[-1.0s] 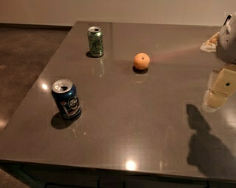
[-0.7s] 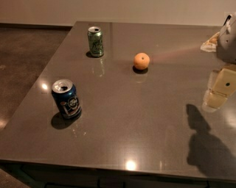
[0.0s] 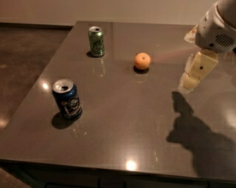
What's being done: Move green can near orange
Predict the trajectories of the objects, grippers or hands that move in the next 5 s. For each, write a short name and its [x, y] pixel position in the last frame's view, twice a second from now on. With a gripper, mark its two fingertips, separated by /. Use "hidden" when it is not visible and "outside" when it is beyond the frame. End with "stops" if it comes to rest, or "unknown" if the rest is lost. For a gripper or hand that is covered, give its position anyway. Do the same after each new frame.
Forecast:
robot gripper: [183, 90]/[186, 38] [161, 75]/[173, 32] [142, 64]/[159, 27] [127, 56]/[146, 25] [115, 51]/[136, 23] [102, 48]/[124, 22] [89, 46]/[111, 23] [80, 44]/[103, 24] [80, 43]/[104, 25] [83, 43]/[103, 28] [88, 41]/[99, 32]

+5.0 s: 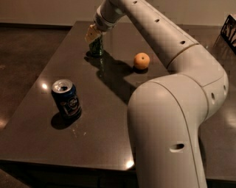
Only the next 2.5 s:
green soda can: [96, 42] [101, 39] [112, 39] [120, 44] [124, 47] [125, 48]
robot gripper: [88, 41]/[99, 32] [93, 38]/[104, 30] [105, 39]/[114, 30] [113, 43]/[122, 34] [118, 46]/[126, 36] [119, 47]/[128, 37]

